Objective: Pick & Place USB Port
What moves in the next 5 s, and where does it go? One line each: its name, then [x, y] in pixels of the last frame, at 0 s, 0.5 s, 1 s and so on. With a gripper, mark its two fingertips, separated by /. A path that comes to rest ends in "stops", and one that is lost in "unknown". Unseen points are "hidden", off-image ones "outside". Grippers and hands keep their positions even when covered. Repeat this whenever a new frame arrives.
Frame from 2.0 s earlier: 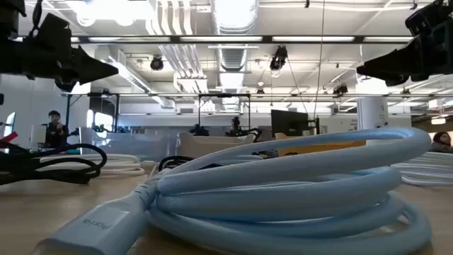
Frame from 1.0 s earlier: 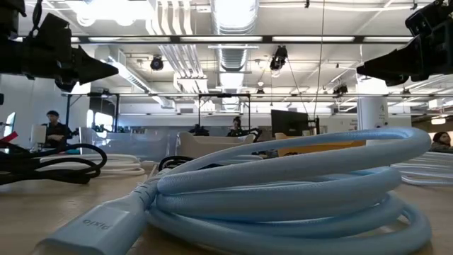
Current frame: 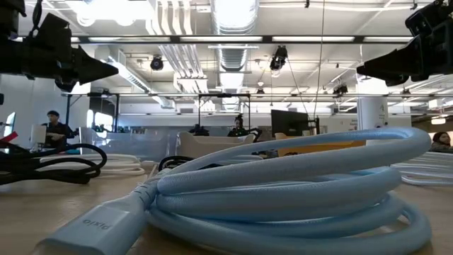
robot's left gripper: [116, 78]/[116, 78] [116, 78]/[116, 78] [116, 78]/[116, 78] [116, 78]/[116, 78] [116, 78]/[116, 78] [116, 78]/[116, 78] [116, 78]/[116, 78] [116, 77]/[116, 77] [117, 74]/[118, 71] [131, 65]/[131, 59] [138, 87]/[136, 84]
robot's right gripper: [364, 68]/[358, 72] [364, 68]/[358, 72] [364, 68]/[358, 72] [364, 68]/[358, 72] [364, 68]/[358, 72] [364, 68]/[358, 72] [363, 63]/[357, 68] [364, 61]/[358, 68] [356, 35]/[353, 44] [343, 23]/[340, 35] [321, 34]/[321, 45]

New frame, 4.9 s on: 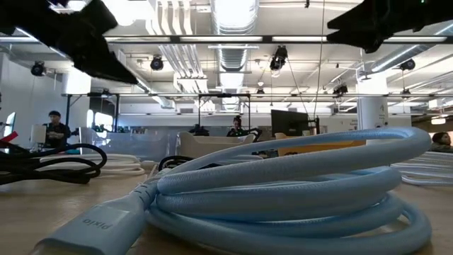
white coiled cable: [96, 165] [96, 165] [96, 165] [98, 167] [99, 168] [101, 167] [117, 155] [144, 108] [141, 104] [121, 127] [117, 140]
black coiled cable: [48, 164] [48, 164] [48, 164] [46, 167] [43, 169] stops
robot's left gripper: [136, 81]/[134, 78] [142, 116]/[137, 117] [136, 150]/[127, 155] [135, 164]/[126, 171] [143, 155]/[136, 159] [138, 170]/[126, 175] [143, 155]/[141, 156] [153, 91]/[155, 94] [129, 80]/[132, 83] [110, 110]/[112, 114] [106, 116]/[111, 123]
robot's right gripper: [326, 29]/[325, 40] [308, 47]/[310, 56] [299, 47]/[301, 55] [297, 58]/[299, 64] stops

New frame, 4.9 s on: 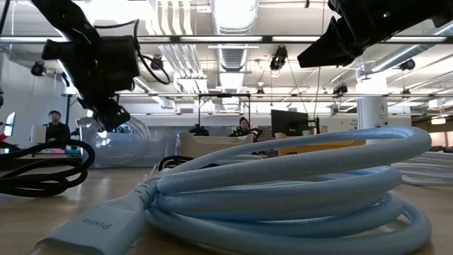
white coiled cable: [425, 169] [425, 169] [425, 169] [425, 169] [424, 168] [412, 152] [306, 80] [277, 60] [275, 59] [275, 60] [270, 60]
robot's left gripper: [107, 116]/[111, 121] [113, 108]/[120, 117] [136, 103]/[144, 110] [175, 92]/[182, 93] [177, 92]/[184, 93] [185, 95]/[191, 92] [222, 88]/[227, 74] [247, 63]/[246, 43] [246, 58]/[243, 39] [251, 46]/[249, 25] [253, 46]/[253, 26]
robot's right gripper: [298, 61]/[300, 66] [307, 64]/[305, 74] [369, 103]/[359, 111] [423, 155]/[416, 155] [446, 180]/[436, 175] [391, 157]/[390, 156] [293, 73]/[294, 72] [274, 58]/[275, 58] [275, 60]/[276, 59] [273, 59]/[274, 58] [272, 57]/[273, 56]

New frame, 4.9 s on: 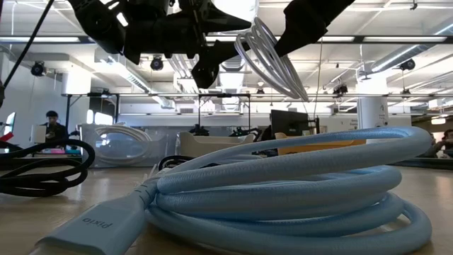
white coiled cable: [272, 59] [262, 64] [246, 69] [207, 75] [168, 82] [141, 103] [123, 132] [122, 142] stops
robot's left gripper: [253, 46]/[252, 27] [257, 34]/[256, 15] [253, 45]/[253, 43] [245, 65]/[245, 63] [186, 65]/[187, 64] [136, 97]/[138, 97] [141, 128]/[142, 128] [142, 137]/[148, 141] [162, 109]/[170, 113] [176, 112]/[183, 113] [176, 112]/[182, 114]
robot's right gripper: [272, 57]/[273, 56] [267, 52]/[268, 51] [266, 53]/[269, 51] [274, 48]/[277, 46] [277, 49]/[280, 47] [277, 50]/[280, 48] [277, 50]/[280, 48] [277, 50]/[280, 48] [276, 62]/[278, 60] [271, 114]/[271, 110] [239, 155]/[238, 147]

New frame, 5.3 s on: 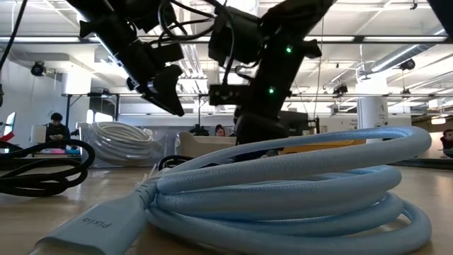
light blue coiled cable: [234, 164] [237, 143] [247, 106] [227, 91] [220, 123] [210, 135] [210, 140] [209, 144] stops
robot's left gripper: [176, 112]/[182, 114] [175, 113]/[181, 115] [174, 114]/[180, 115] [175, 113]/[181, 115] [175, 113]/[181, 115] [174, 113]/[180, 115] [174, 114]/[180, 115] [174, 114]/[181, 116] [200, 93]/[201, 83] [243, 104]/[242, 92] [284, 145]/[280, 134]
robot's right gripper: [236, 174]/[236, 165] [236, 168]/[236, 168] [249, 98]/[249, 98] [218, 87]/[219, 87] [204, 116]/[205, 116] [201, 127]/[204, 127] [209, 118]/[214, 116] [246, 93]/[250, 91] [294, 74]/[295, 75] [309, 88]/[310, 90] [310, 89]/[311, 91]

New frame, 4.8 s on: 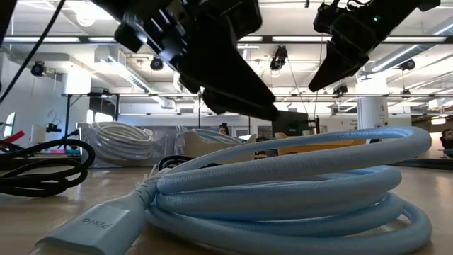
light blue coiled cable: [265, 193] [262, 207] [234, 186] [260, 99] [243, 97] [228, 101] [219, 120] [214, 136] stops
robot's left gripper: [278, 113]/[274, 99] [279, 195]/[275, 195] [280, 187]/[280, 187] [282, 72]/[283, 72] [246, 39]/[247, 39] [225, 82]/[226, 83] [215, 111]/[216, 112] [209, 124]/[211, 127] [207, 109]/[212, 119] [223, 112]/[228, 117] [219, 136]/[224, 140]
robot's right gripper: [310, 89]/[311, 90] [312, 92]/[313, 94] [316, 100]/[317, 101] [314, 98]/[315, 99] [313, 97]/[313, 98] stops

